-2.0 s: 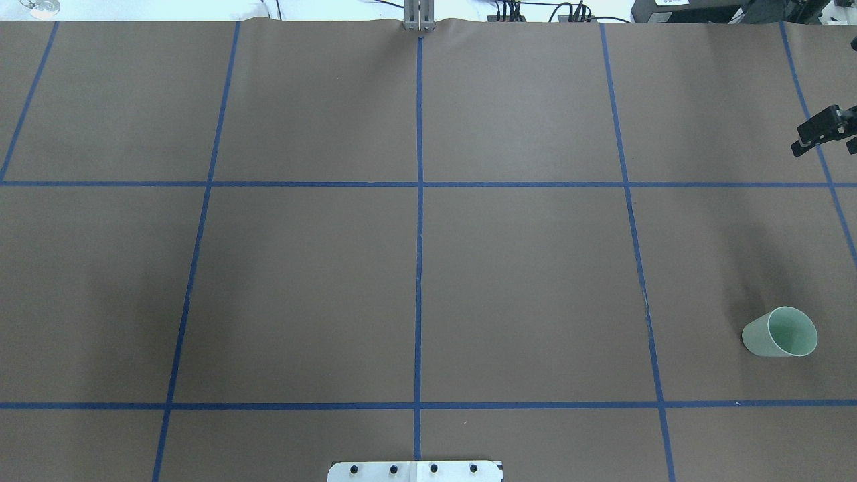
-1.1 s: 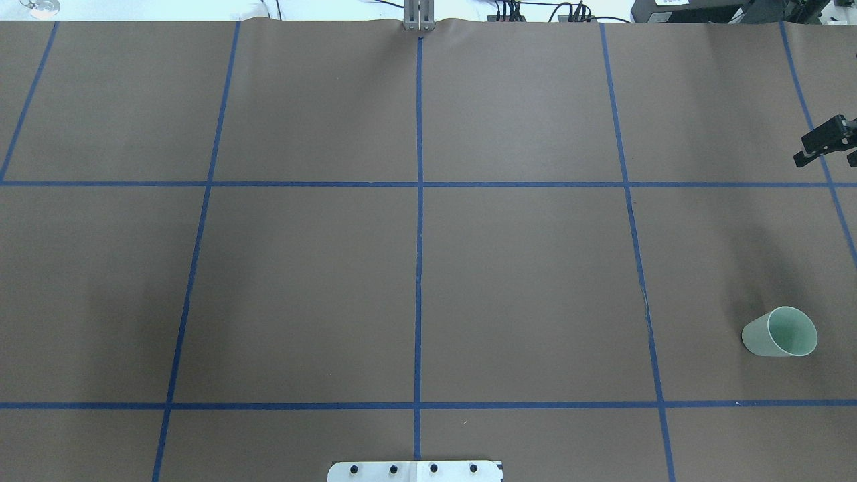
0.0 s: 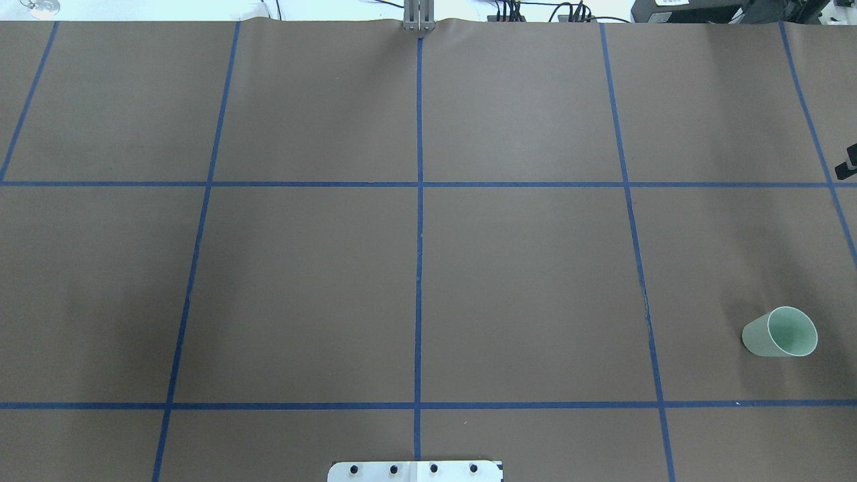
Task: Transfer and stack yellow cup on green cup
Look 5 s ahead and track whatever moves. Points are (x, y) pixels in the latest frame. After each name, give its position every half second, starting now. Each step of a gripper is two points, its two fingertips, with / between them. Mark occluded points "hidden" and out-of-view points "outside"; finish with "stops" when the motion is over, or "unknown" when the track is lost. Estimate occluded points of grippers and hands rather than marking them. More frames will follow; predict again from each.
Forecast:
robot's right gripper: (841, 175)/outside (841, 174)/outside (834, 171)/outside (824, 177)/outside (800, 181)/(847, 178) (790, 184)/(835, 178) (779, 192)/(825, 185) (772, 196)/(817, 187) stops

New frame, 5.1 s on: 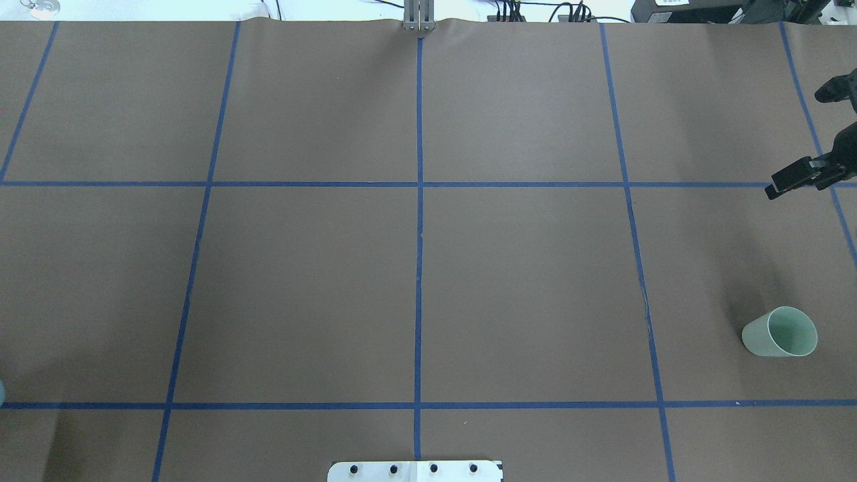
yellow cup: hidden hidden hidden hidden hidden hidden hidden (169, 116) (300, 109) (376, 162) (453, 214)
robot's left gripper: outside outside outside outside outside outside outside (166, 106)/(199, 103) (308, 102)/(340, 103) (410, 157)/(441, 171) (449, 199)/(477, 222)
robot's right gripper: (770, 195)/(815, 186) (770, 194)/(815, 185) (769, 193)/(814, 184) (768, 192)/(812, 183) (762, 185)/(806, 175) (761, 183)/(806, 173) (752, 173)/(797, 163) (712, 130)/(757, 123) (669, 104)/(715, 102) (620, 107)/(667, 110) (553, 137)/(601, 144)

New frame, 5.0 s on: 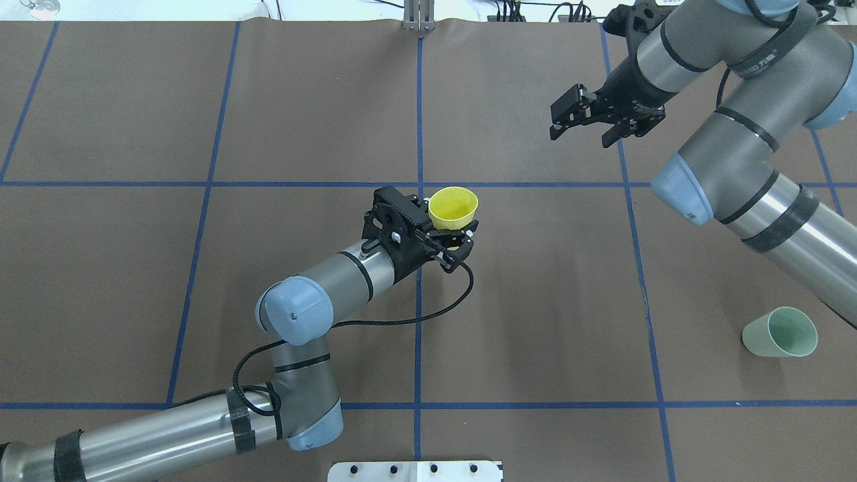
yellow cup: (453, 214) (470, 250) (482, 267) (492, 272) (498, 273) (498, 273) (499, 274) (501, 277) (517, 279) (567, 269) (661, 250)
robot's left gripper: (449, 199)/(477, 222) (469, 232)/(496, 257) (483, 255)/(510, 282) (493, 256)/(521, 283) (499, 255)/(528, 283) (499, 255)/(527, 283) (499, 255)/(527, 283) (499, 257)/(528, 285) (494, 253)/(534, 294) (486, 252)/(525, 293) (448, 205)/(492, 236)
robot's right gripper: (553, 137)/(601, 144) (502, 180)/(548, 183) (489, 212)/(535, 214) (498, 240)/(542, 241) (503, 258)/(541, 258) (508, 272)/(540, 271) (512, 278)/(534, 277) (519, 279)/(526, 278) (533, 282)/(539, 282) (580, 263)/(582, 263) (687, 248)/(689, 248)

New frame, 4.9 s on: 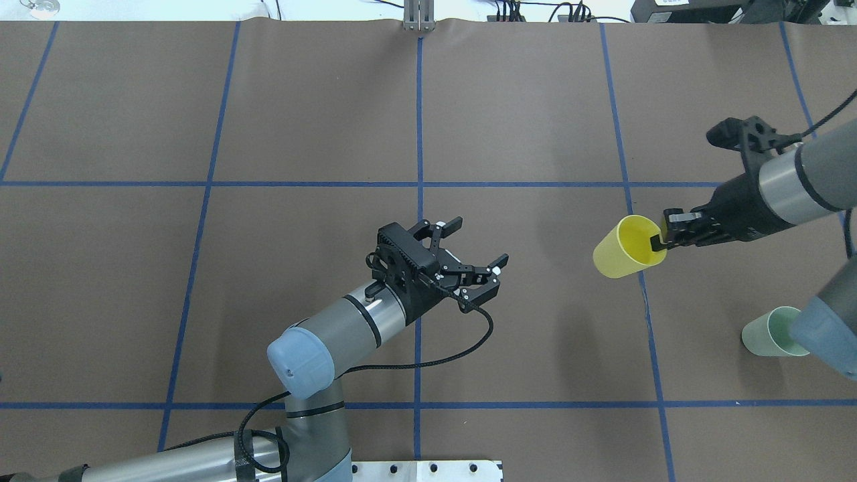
yellow cup: (628, 246) (749, 260) (807, 291) (810, 308) (813, 312) (813, 316) (812, 319) (793, 329) stops
robot's left gripper: (466, 222)/(508, 258) (388, 153)/(433, 176) (332, 103)/(376, 114) (325, 99)/(369, 109) (323, 102)/(368, 112) (325, 104)/(369, 113) (325, 104)/(369, 112) (321, 102)/(366, 110) (273, 80)/(319, 87) (169, 59)/(218, 67) (58, 39)/(109, 48)
robot's right gripper: (651, 246)/(653, 246) (780, 262)/(782, 262) (847, 296)/(850, 296) (843, 312)/(845, 312) (845, 316)/(847, 316) (845, 321)/(847, 321) (845, 323)/(847, 323) (826, 316)/outside (790, 266)/(842, 279) (765, 177)/(816, 190) (788, 129)/(844, 138)

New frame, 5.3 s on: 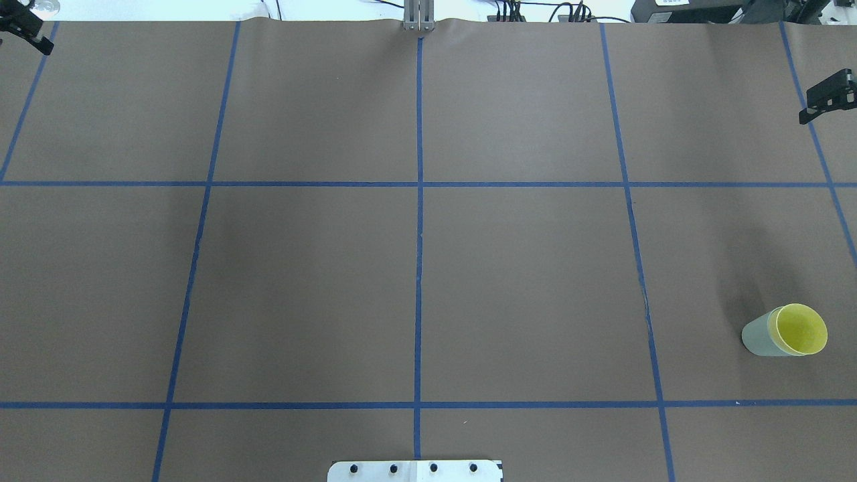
robot's left gripper: (2, 47)/(49, 51) outside outside outside outside outside outside outside outside outside outside
robot's right gripper: (804, 120)/outside (836, 106)/outside (856, 108)/outside outside outside outside outside outside outside outside outside

